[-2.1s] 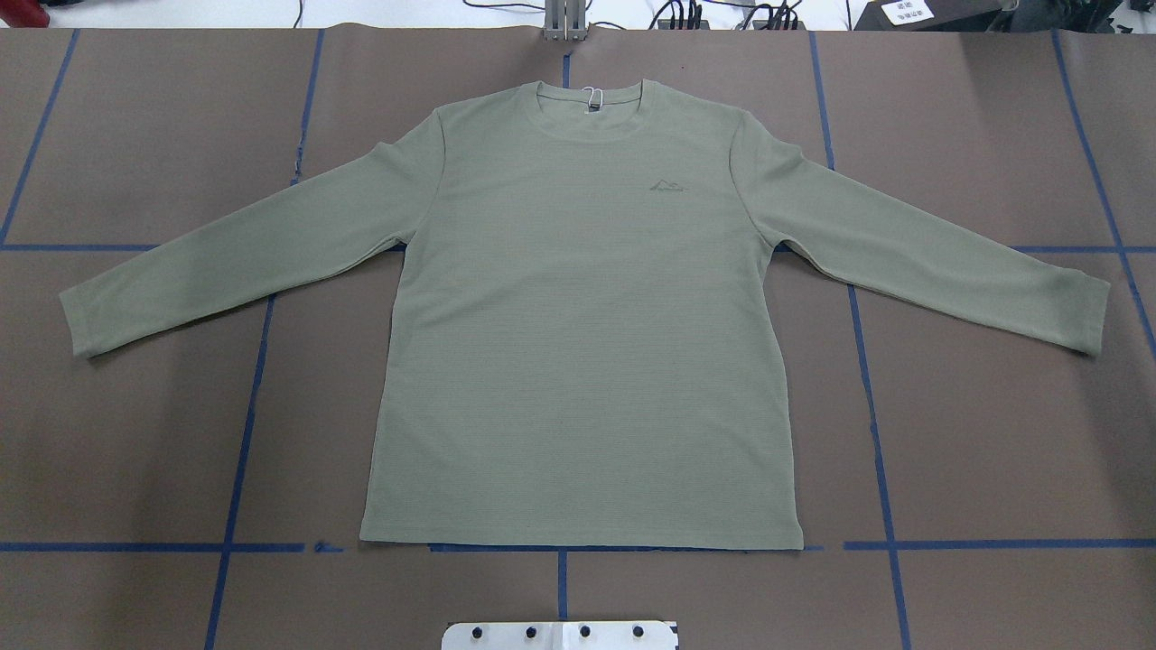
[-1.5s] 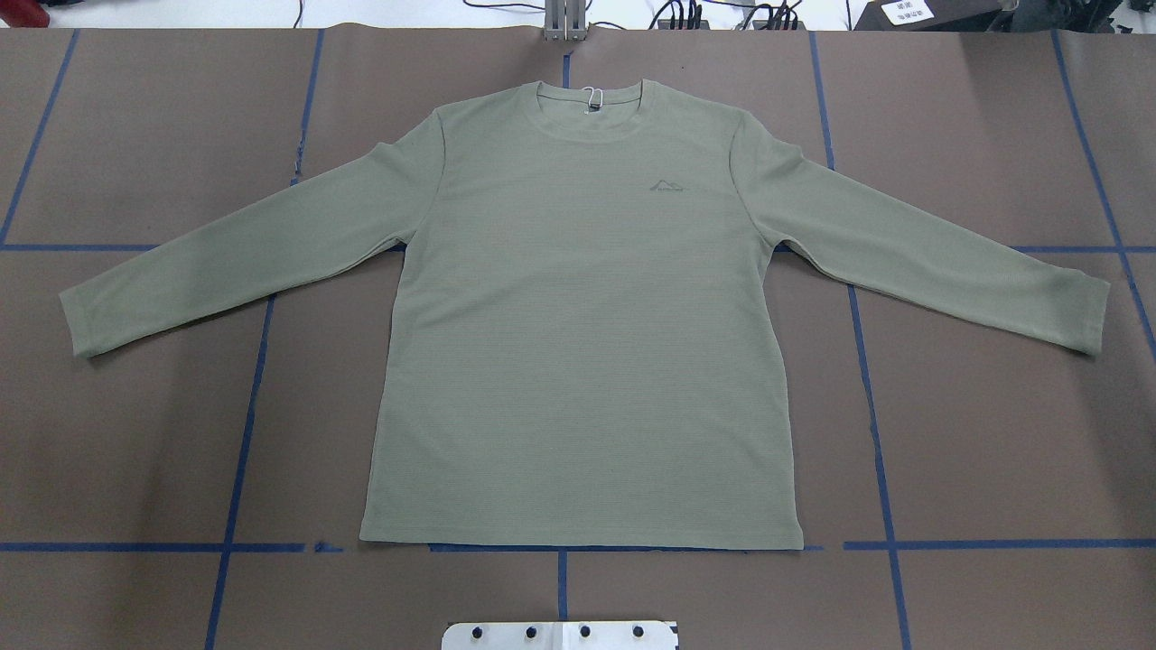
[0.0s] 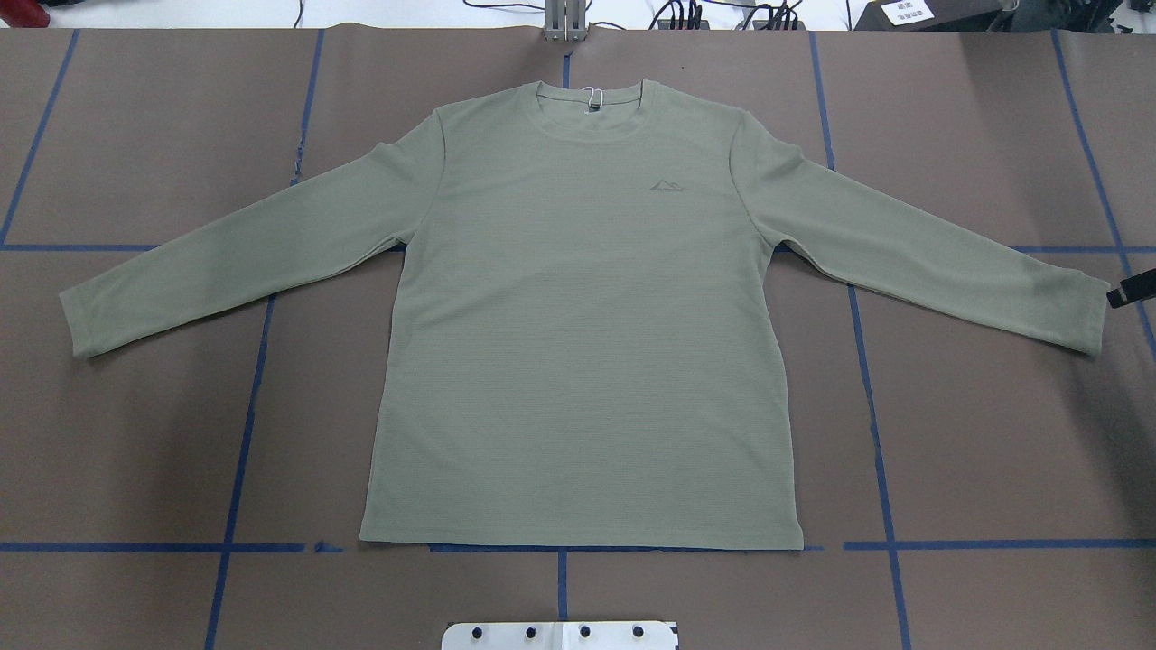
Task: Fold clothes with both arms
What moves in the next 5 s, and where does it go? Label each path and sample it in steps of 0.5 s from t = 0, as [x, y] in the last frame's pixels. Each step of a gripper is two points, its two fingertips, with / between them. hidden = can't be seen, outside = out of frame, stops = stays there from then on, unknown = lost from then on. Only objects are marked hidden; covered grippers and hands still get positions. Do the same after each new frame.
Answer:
robot's right gripper: [1115, 299]/outside [1053, 308]/[1109, 297] [1093, 303]/[1147, 293] [1090, 292]/[1144, 282] [1083, 300]/[1137, 290] [1071, 310]/[1124, 298] [1071, 317]/[1120, 306] [1079, 323]/[1117, 315] [1082, 325]/[1117, 317] [1091, 321]/[1098, 319] [1080, 303]/[1082, 302]

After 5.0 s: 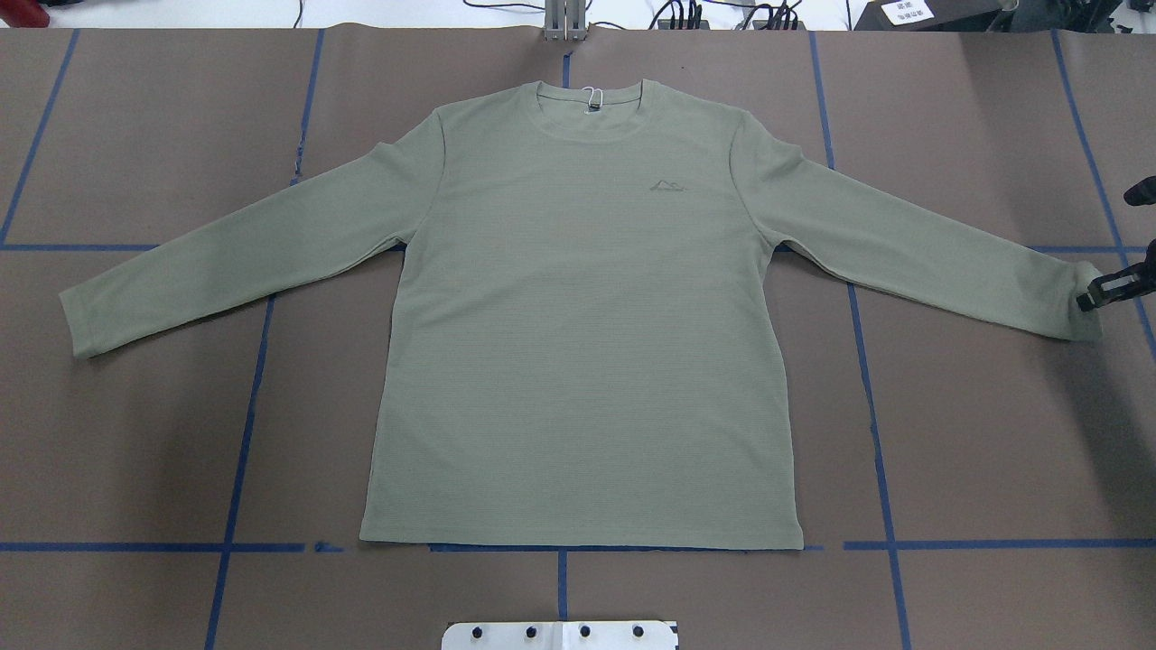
green long-sleeved shirt: [585, 311] [582, 309] [566, 310] [552, 313] [540, 316] stops
robot's left gripper: outside outside outside outside outside outside outside outside outside outside outside/[42, 250]
robot's right gripper: [1081, 305]/[1083, 305] [1046, 260]/[1048, 260] [910, 184]/[912, 183] [715, 128]/[717, 127] [494, 150]/[497, 149] [460, 228]/[463, 228] [437, 249]/[439, 248] [355, 274]/[388, 266] [346, 258]/[421, 245] [456, 196]/[532, 190] [662, 171]/[739, 156]

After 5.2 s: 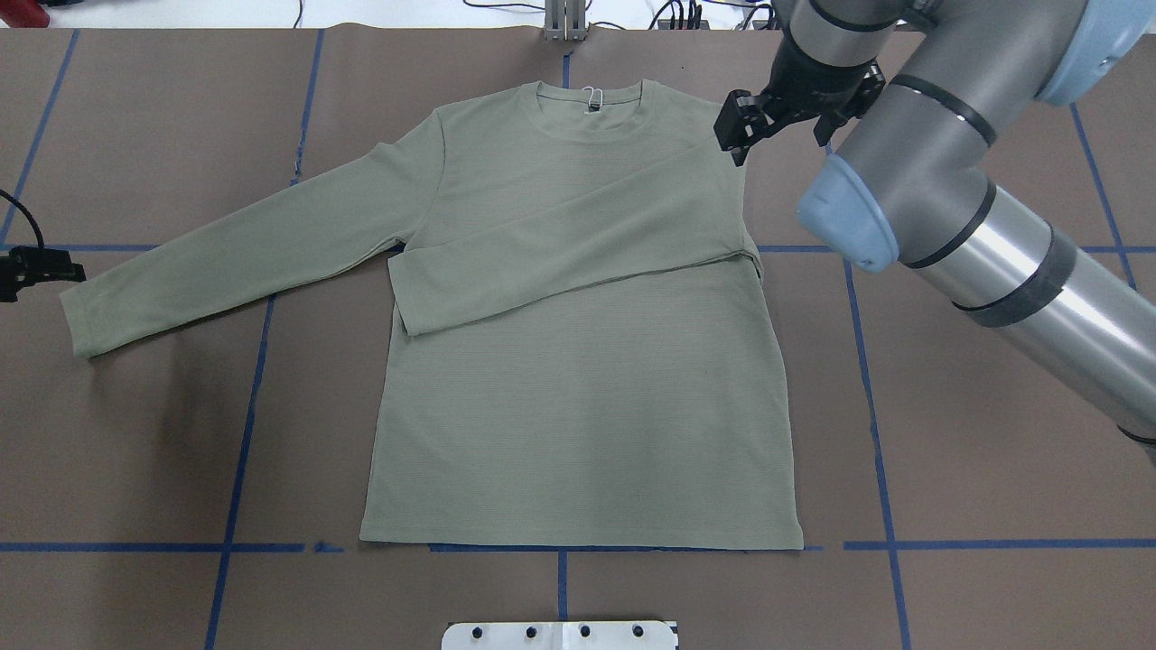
green long-sleeved shirt: [536, 320] [536, 320] [536, 320] [536, 320] [536, 320] [537, 320] [538, 320] [544, 320] [556, 320] [568, 320] [577, 323]
robot's left gripper: [17, 293]/[80, 275] [48, 330]/[110, 309] [45, 335]/[108, 314] [49, 333]/[107, 314] [59, 333]/[103, 318] [73, 328]/[96, 321] [91, 320]/[93, 319] [135, 302]/[137, 302] [260, 215]/[262, 214] [384, 134]/[386, 132] [552, 95]/[555, 93]
robot's right gripper: [737, 160]/[813, 141] [792, 151]/[868, 132] [796, 152]/[872, 133] [800, 158]/[875, 139] [800, 157]/[875, 137] [801, 155]/[877, 135] [804, 155]/[880, 136] [859, 183]/[936, 166] [934, 237]/[1013, 223] [994, 277]/[1076, 265] [1008, 280]/[1090, 269]

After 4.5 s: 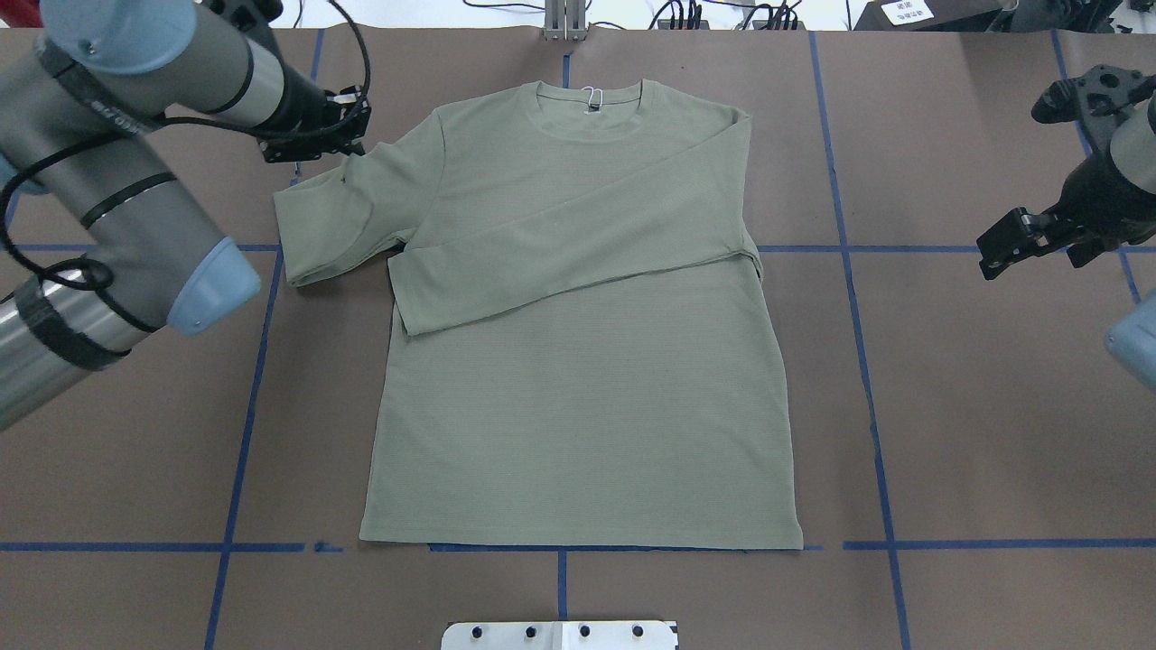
robot's left gripper: [398, 126]/[400, 125] [564, 99]/[567, 98] [645, 175]/[647, 173] [695, 203]/[697, 202] [692, 230]/[734, 206] [637, 247]/[706, 213] [510, 275]/[582, 256] [392, 308]/[470, 299] [378, 324]/[456, 316] stops
robot's right gripper: [997, 278]/[1080, 266] [1007, 279]/[1090, 269] [1001, 276]/[1084, 266] [995, 272]/[1076, 263] [985, 267]/[1066, 257] [968, 259]/[1048, 249] [865, 304]/[940, 302] [786, 432]/[862, 434] [791, 536]/[864, 537] [752, 546]/[823, 546] [755, 540]/[825, 540]

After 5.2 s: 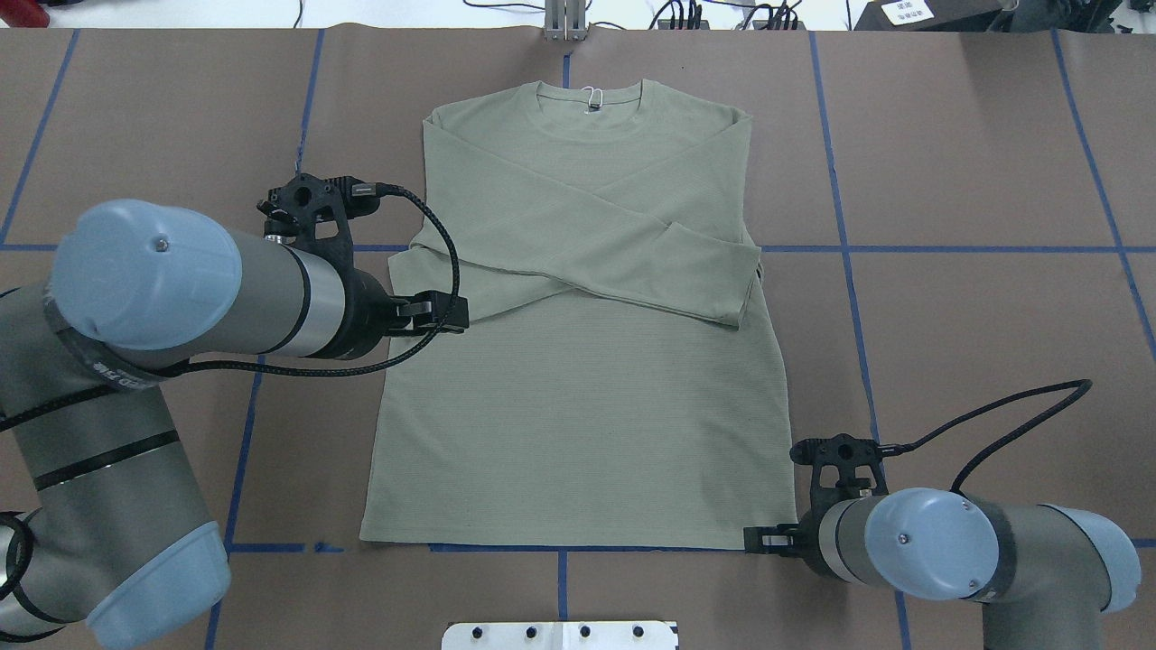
robot's left gripper: [380, 330]/[458, 321] [382, 330]/[460, 322] [381, 330]/[459, 322] [390, 373]/[467, 361] [397, 514]/[472, 495] [345, 538]/[417, 520] [352, 539]/[420, 523] [356, 539]/[418, 523] [365, 536]/[409, 525] [378, 531]/[399, 525] [393, 528]/[395, 528]
robot's right gripper: [758, 540]/[824, 540] [779, 539]/[801, 539] [785, 539]/[788, 539] [773, 535]/[776, 535] [763, 524]/[766, 524] [759, 519]/[762, 519] [760, 512]/[763, 513] [761, 510]/[764, 510] stops

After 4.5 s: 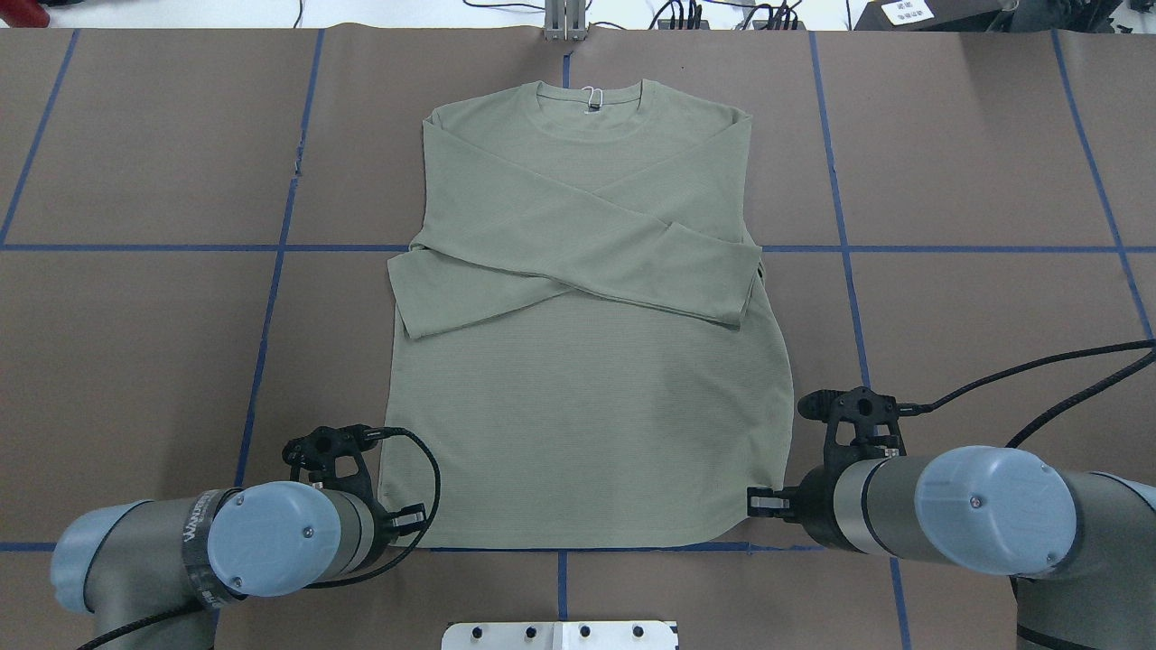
green long-sleeved shirt: [585, 327] [585, 327] [585, 329] [586, 365] [589, 416] [589, 421] [582, 351] [583, 328] [581, 313] [581, 302] [589, 296]
robot's left gripper: [379, 530]/[399, 525] [393, 528]/[395, 527] [385, 524]/[387, 524] [362, 570]/[364, 570] [358, 648]/[361, 648] [351, 612]/[354, 611] [341, 500]/[343, 499] [342, 392]/[344, 392] [345, 294]/[347, 293] [364, 242]/[365, 241] [379, 232]/[381, 232]
robot's right gripper: [764, 504]/[767, 504] [765, 502]/[768, 503] [767, 508]/[770, 508] [788, 568]/[791, 569] [817, 639]/[821, 639] [824, 555]/[827, 555] [793, 435]/[796, 436] [762, 299]/[765, 300] [746, 200]/[749, 202] [733, 170]/[735, 171] [747, 165]/[750, 167]

